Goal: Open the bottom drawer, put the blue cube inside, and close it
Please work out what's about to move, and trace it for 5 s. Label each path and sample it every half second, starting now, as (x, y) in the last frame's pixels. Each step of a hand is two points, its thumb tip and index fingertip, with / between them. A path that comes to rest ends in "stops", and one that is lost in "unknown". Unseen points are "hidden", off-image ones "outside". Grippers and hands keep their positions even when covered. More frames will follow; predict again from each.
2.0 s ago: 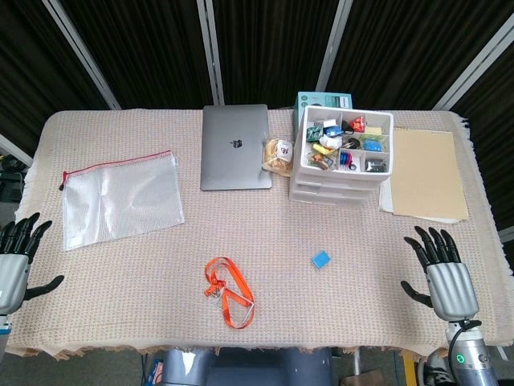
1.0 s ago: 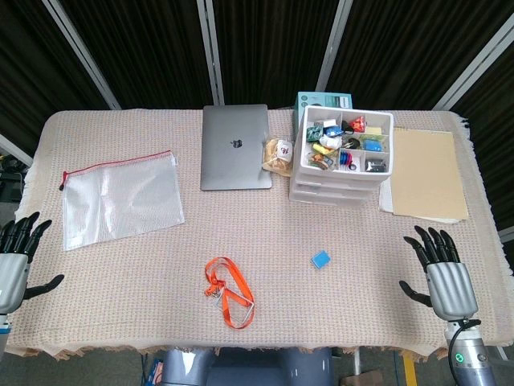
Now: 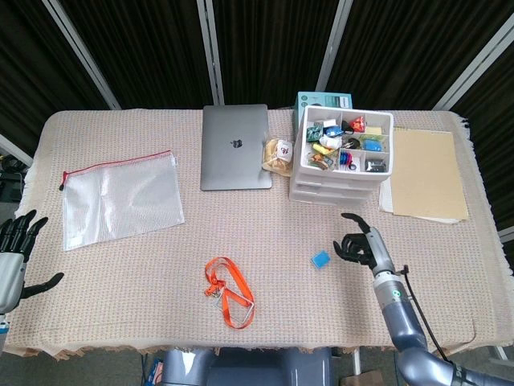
clear plastic bottom drawer: (331, 179) (331, 179) (331, 179) (331, 179) (331, 179) (331, 179) (331, 179) (331, 179) (331, 179) (330, 181) (326, 191)
right robot hand: (334, 241)/(342, 215) (308, 233)/(316, 214) (300, 223)/(309, 210) (304, 216)/(313, 205) (309, 210)/(319, 203) (313, 205)/(320, 201) (313, 206)/(317, 202) (317, 204)/(321, 201) (313, 204)/(316, 201) (313, 207)/(315, 203) (308, 217)/(309, 214)

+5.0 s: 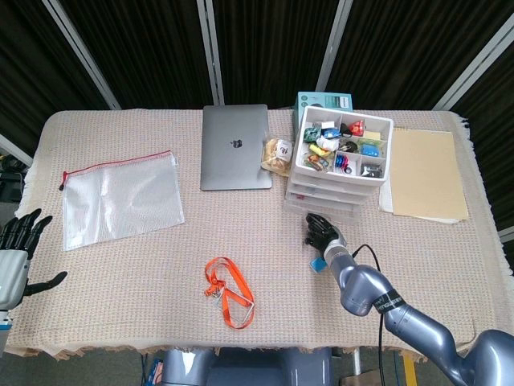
clear plastic bottom drawer: (326, 191) (323, 199) (323, 199) (323, 199) (323, 199) (321, 204) (319, 210) stops
right robot hand: (308, 217)/(309, 214) (301, 224)/(304, 220) (302, 233)/(308, 223) (316, 236)/(325, 219) (333, 239)/(340, 221) (333, 246)/(336, 233) (326, 255)/(329, 239) (318, 267)/(326, 238) (316, 289)/(322, 253) (319, 289)/(324, 257) (317, 289)/(321, 262)

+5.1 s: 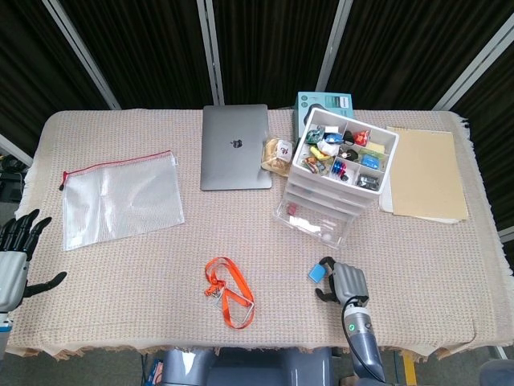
small blue cube: (317, 273) (310, 278) (309, 279) (308, 279) (310, 262) (322, 229) (330, 222) (338, 216) stops
right robot hand: (316, 289)/(320, 263) (318, 283)/(319, 273) (314, 286)/(315, 273) (310, 286)/(310, 270) (310, 270)/(311, 253) (323, 236)/(326, 218) (331, 235)/(337, 209) (328, 248)/(328, 225) (320, 264)/(305, 239) (304, 255)/(294, 248) (308, 249)/(299, 243)

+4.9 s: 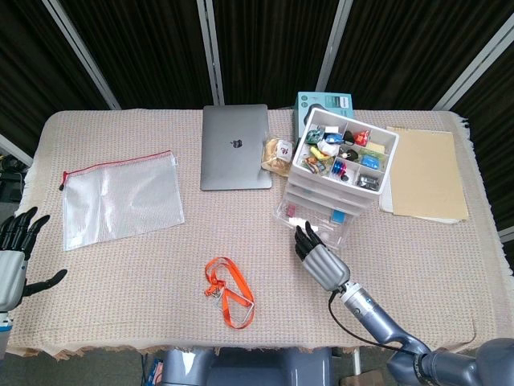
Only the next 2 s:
clear plastic bottom drawer: (318, 211) (324, 199) (328, 189) (331, 183) (333, 180)
right robot hand: (306, 251)/(296, 245) (317, 241)/(308, 236) (330, 237)/(321, 231) (343, 233)/(334, 226) (358, 231)/(350, 223)

